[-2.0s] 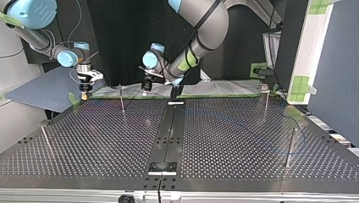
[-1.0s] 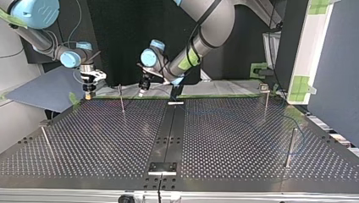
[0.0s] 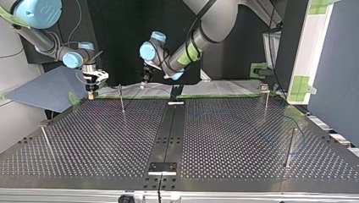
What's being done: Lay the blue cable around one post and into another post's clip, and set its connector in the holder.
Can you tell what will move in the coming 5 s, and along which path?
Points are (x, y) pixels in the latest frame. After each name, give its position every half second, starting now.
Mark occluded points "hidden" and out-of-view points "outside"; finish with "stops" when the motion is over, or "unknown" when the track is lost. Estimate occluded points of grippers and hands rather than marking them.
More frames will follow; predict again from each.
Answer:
robot's left gripper: (143, 86) (141, 75) (140, 74) (140, 74) (140, 74) (141, 75) (141, 75) (141, 75) (140, 75) (143, 80) (150, 85)

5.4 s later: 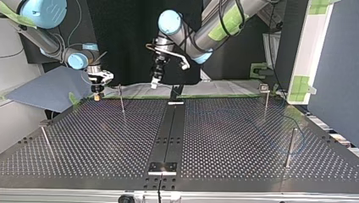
blue cable with connector: (213, 111) (213, 111) (213, 111) (213, 111) (212, 111) (212, 111) (211, 112) (209, 113) (206, 114) (202, 115) (198, 115)
robot's left gripper: (153, 85) (165, 85) (175, 84) (184, 75) (191, 64) (198, 52) (208, 38) (209, 38) (212, 40) stops
robot's right gripper: (99, 97) (100, 97) (101, 97) (100, 97) (95, 99) (94, 100) (92, 101) (87, 105) (80, 108) (72, 109) (59, 111)

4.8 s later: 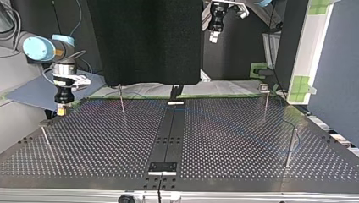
blue cable with connector: (200, 116) (194, 113) (190, 110) (188, 108) (188, 107) (188, 107) (188, 107) (186, 108) stops
robot's left gripper: (213, 40) (214, 41) (215, 41) (216, 41) (217, 40) (217, 40) (219, 41) stops
robot's right gripper: (65, 110) (51, 112) (48, 109) (46, 109) (47, 111) (51, 112) (52, 110) (45, 111) (39, 112) (43, 116) (44, 118)

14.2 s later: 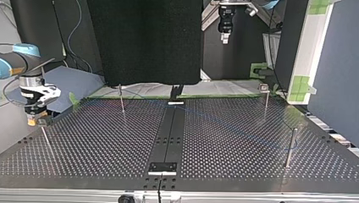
robot's left gripper: (224, 41) (224, 40) (225, 40) (224, 40) (222, 40) (219, 41) (216, 49) (224, 53) (231, 51) (235, 50) (237, 49)
robot's right gripper: (37, 119) (32, 115) (24, 112) (41, 110) (69, 96) (88, 91) (114, 87) (140, 82) (163, 73) (176, 63) (184, 52)

